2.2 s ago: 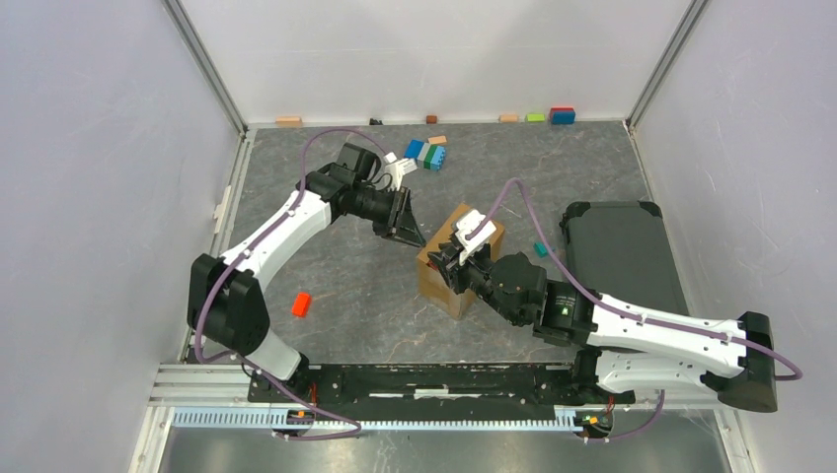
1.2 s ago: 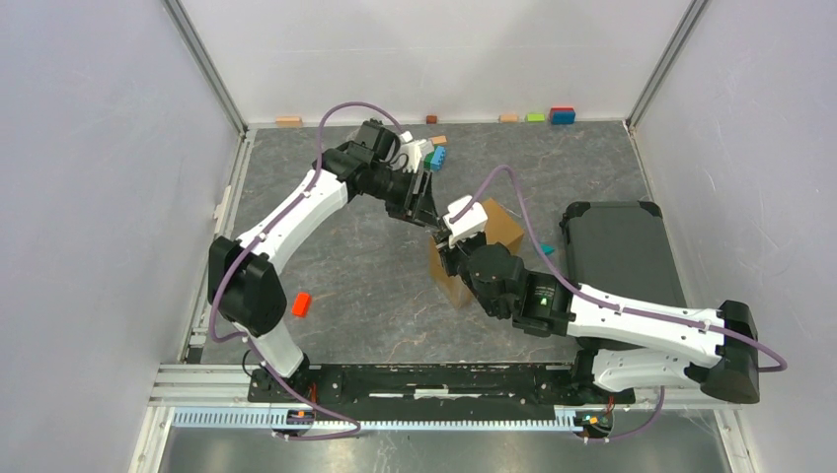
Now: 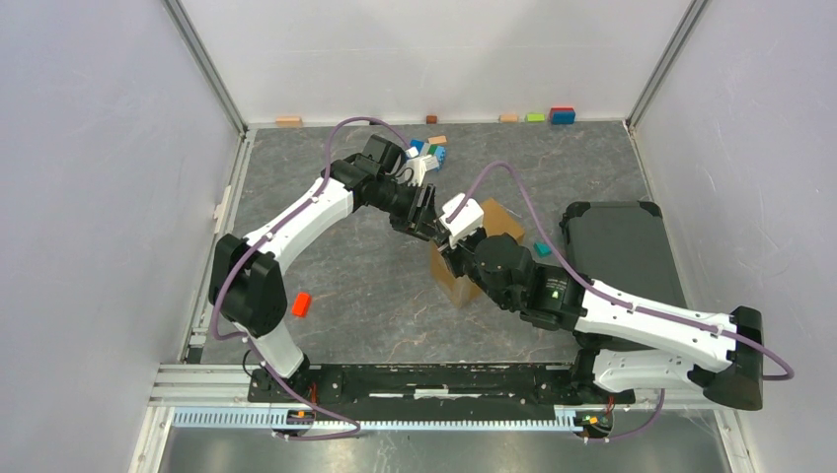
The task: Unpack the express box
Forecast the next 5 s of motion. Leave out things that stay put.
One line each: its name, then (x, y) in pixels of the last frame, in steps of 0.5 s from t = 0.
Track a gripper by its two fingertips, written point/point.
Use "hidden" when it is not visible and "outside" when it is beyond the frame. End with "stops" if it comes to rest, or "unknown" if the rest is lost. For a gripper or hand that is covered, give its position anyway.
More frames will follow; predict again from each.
brown cardboard box: (477, 251) (477, 251) (477, 251) (476, 251) (467, 246) (455, 237) (457, 239) (452, 233) (442, 218) (425, 214) (424, 222)
robot's left gripper: (430, 238)/(442, 239) (431, 239)/(442, 240) (431, 239)/(442, 240) (431, 239)/(442, 240) (417, 225)/(428, 225) (388, 235)/(403, 233) (403, 218)/(417, 217) (407, 221)/(413, 221) (397, 220)/(403, 219) (384, 239)/(394, 238) (372, 161)/(395, 156)
robot's right gripper: (436, 236)/(442, 231) (440, 241)/(446, 236) (445, 245)/(451, 240) (450, 249)/(456, 244) (456, 223)/(463, 218) (488, 222)/(496, 219) (517, 237)/(525, 236) (508, 236)/(515, 235) (509, 230)/(516, 229) (497, 229)/(503, 227) (494, 226)/(501, 224)

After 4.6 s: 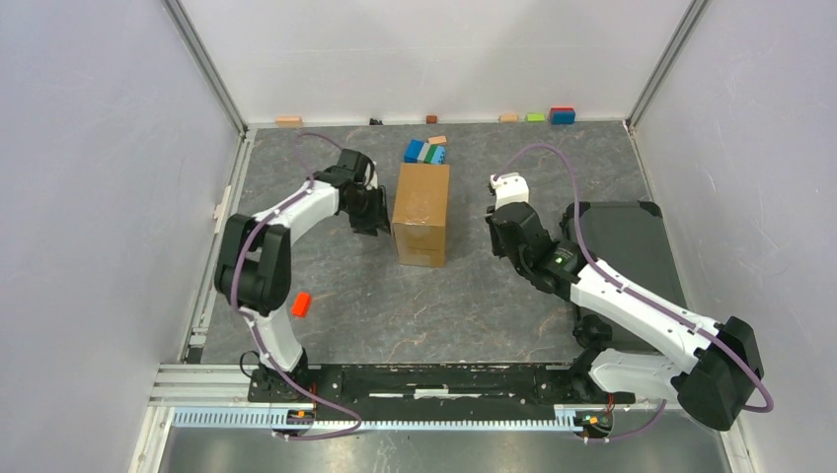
brown cardboard box: (421, 214) (425, 224) (428, 235) (427, 247) (414, 255) (412, 260) (414, 263) (416, 266) (418, 269) (421, 272) (422, 274)
robot's left gripper: (378, 232)/(390, 230) (374, 158)/(397, 153) (417, 170)/(438, 168) (442, 202)/(461, 202) (429, 218)/(453, 217) (359, 216)/(390, 210) (376, 221)/(402, 216) (355, 225)/(384, 219) (382, 255)/(407, 250) (399, 243)/(425, 238) (392, 254)/(414, 252)
robot's right gripper: (496, 229)/(502, 227) (494, 226)/(501, 224) (489, 228)/(496, 226) (477, 239)/(483, 236) (480, 243)/(487, 240) (483, 245)/(490, 242) (478, 248)/(485, 245) (476, 248)/(482, 245) (471, 248)/(478, 245) (449, 239)/(455, 234) (409, 254)/(413, 247)

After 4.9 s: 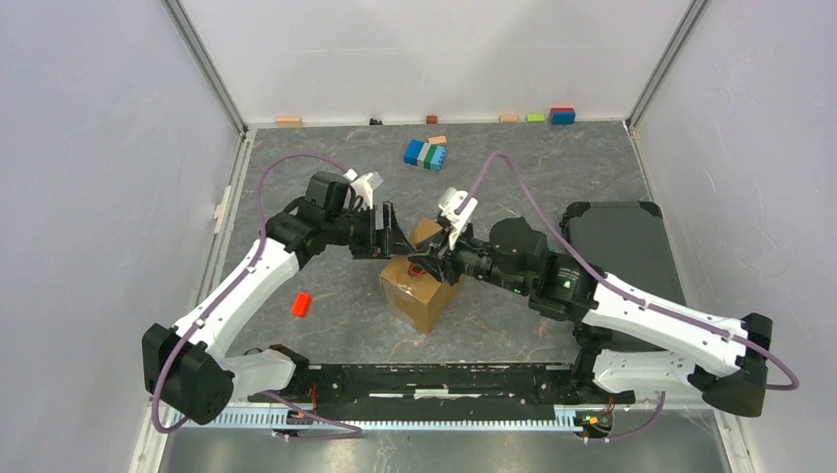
red box cutter: (420, 269) (418, 270) (417, 271) (415, 272) (413, 273) (412, 274) (410, 275) stops
robot's right gripper: (409, 253)/(413, 247) (391, 258)/(395, 250) (392, 261)/(396, 254) (391, 263)/(395, 256) (391, 263)/(395, 256) (391, 264)/(395, 257) (392, 263)/(395, 256) (392, 264)/(396, 257) (393, 266)/(397, 259) stops

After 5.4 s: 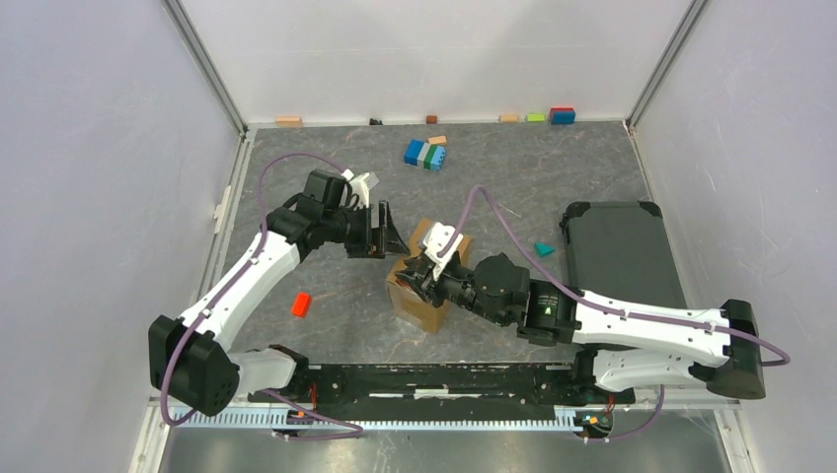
brown cardboard box: (429, 274) (431, 275) (433, 276) (433, 276) (434, 276) (434, 276) (434, 276) (436, 274) (440, 268) stops
robot's left gripper: (387, 254)/(408, 252) (393, 257)/(413, 254) (396, 257)/(414, 255) (397, 257)/(415, 255) (397, 256)/(415, 255) (397, 256)/(415, 255) (397, 256)/(415, 255) (397, 256)/(415, 255) (404, 245)/(422, 243) (402, 237)/(422, 236) (398, 255)/(411, 254)
robot's right gripper: (397, 267)/(402, 261) (388, 264)/(392, 257) (390, 265)/(395, 258) (392, 265)/(397, 258) (393, 266)/(398, 259) (393, 267)/(398, 260) (396, 269)/(400, 262) (399, 269)/(403, 263) (401, 258)/(406, 251) (405, 243)/(411, 238) (405, 244)/(411, 238)

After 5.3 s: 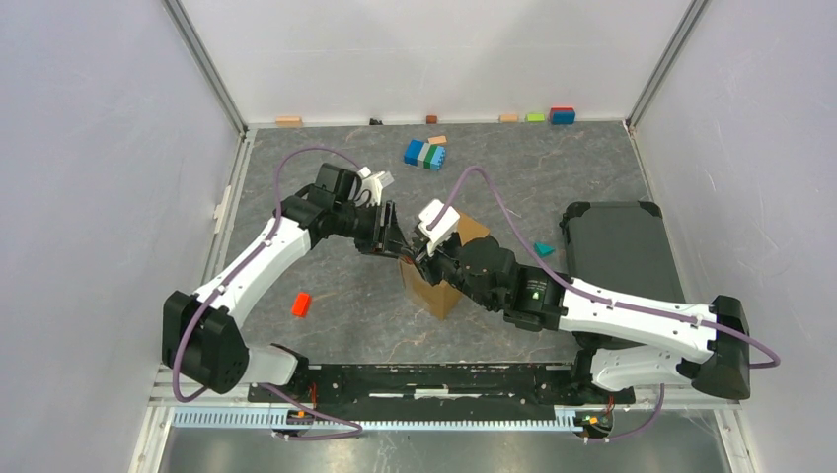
brown cardboard box: (445, 264) (442, 260) (438, 251) (439, 250) (443, 253) (447, 254) (451, 255) (455, 255) (459, 256) stops
red box cutter: (413, 260) (415, 260) (417, 260) (412, 251) (410, 247) (415, 246) (421, 244) (425, 246) (429, 248) stops
robot's left gripper: (399, 254)/(411, 253) (401, 254)/(412, 253) (402, 252)/(413, 252) (405, 227)/(425, 226) (433, 209)/(457, 213) (445, 209)/(467, 218) (451, 210)/(471, 220) (456, 212)/(475, 222) (458, 213)/(476, 223) stops
robot's right gripper: (406, 244)/(411, 238) (407, 245)/(412, 239) (412, 246)/(418, 240) (402, 238)/(407, 232) (403, 232)/(409, 227) (412, 231)/(417, 225) (415, 231)/(420, 225) (421, 231)/(426, 225) (422, 232)/(427, 226) stops

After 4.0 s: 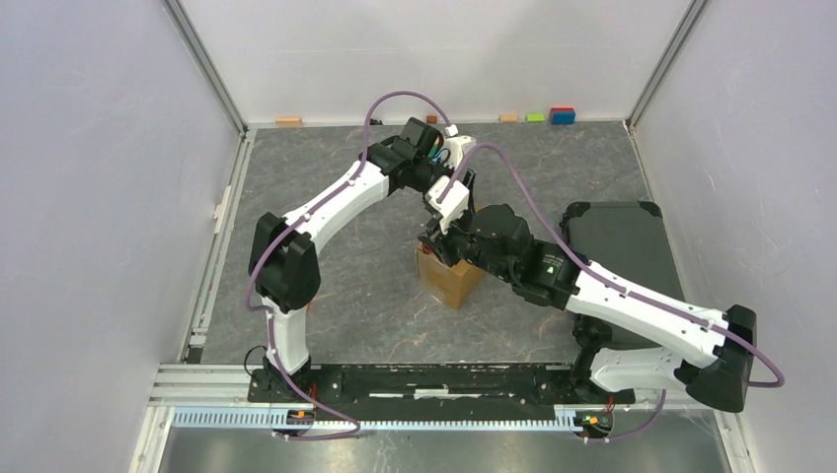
robot's left gripper: (458, 213)/(476, 223) (459, 214)/(477, 223) (463, 215)/(480, 225) (464, 216)/(481, 225) (463, 215)/(481, 225) (463, 217)/(482, 227) (456, 223)/(476, 230) (446, 234)/(464, 236) stops
robot's right gripper: (422, 232)/(427, 227) (427, 230)/(432, 225) (428, 230)/(433, 224) (427, 232)/(432, 226) (429, 230)/(435, 225) (418, 217)/(424, 214) (416, 216)/(422, 213) (418, 214)/(425, 211) (416, 219)/(422, 214) (425, 223)/(431, 218) (423, 226)/(429, 221)

